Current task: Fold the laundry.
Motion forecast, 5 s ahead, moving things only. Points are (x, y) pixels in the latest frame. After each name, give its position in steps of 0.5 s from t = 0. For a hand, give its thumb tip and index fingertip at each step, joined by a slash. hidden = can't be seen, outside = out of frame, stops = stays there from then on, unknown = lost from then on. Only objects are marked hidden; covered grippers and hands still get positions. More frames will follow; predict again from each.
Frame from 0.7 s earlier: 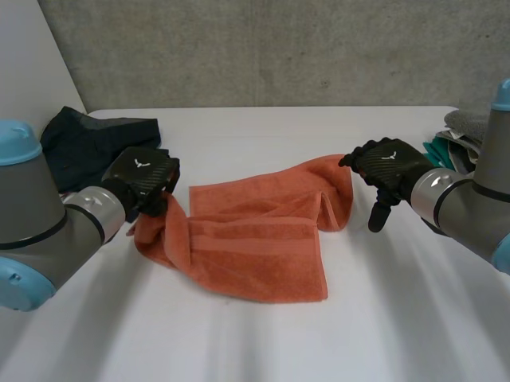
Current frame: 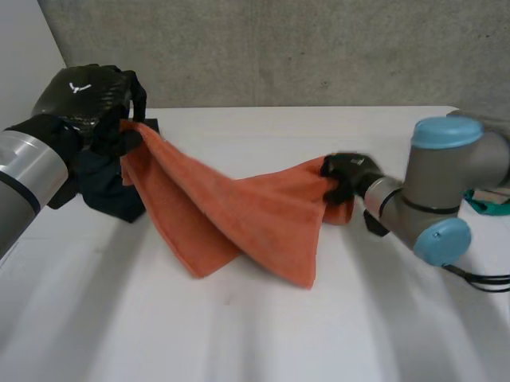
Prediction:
orange towel: (237, 210) (238, 220) (240, 228) (242, 226) (243, 223) (235, 214) (227, 206) (243, 139) (265, 58) (277, 145) (280, 183)
left robot hand: (137, 139)/(139, 119) (132, 168)/(132, 118) (138, 202)/(140, 130) (188, 250)/(205, 191) (221, 276)/(248, 229) (184, 212)/(203, 177) (148, 149)/(158, 125) outside outside (139, 156)/(146, 142) (124, 159)/(128, 143)
right robot hand: (327, 198)/(323, 172) (305, 207)/(289, 153) (297, 219)/(270, 143) (341, 237)/(311, 165) (372, 247)/(342, 180) (349, 218)/(332, 171) (326, 189)/(322, 162) outside outside (392, 165)/(385, 148) (403, 195)/(400, 165)

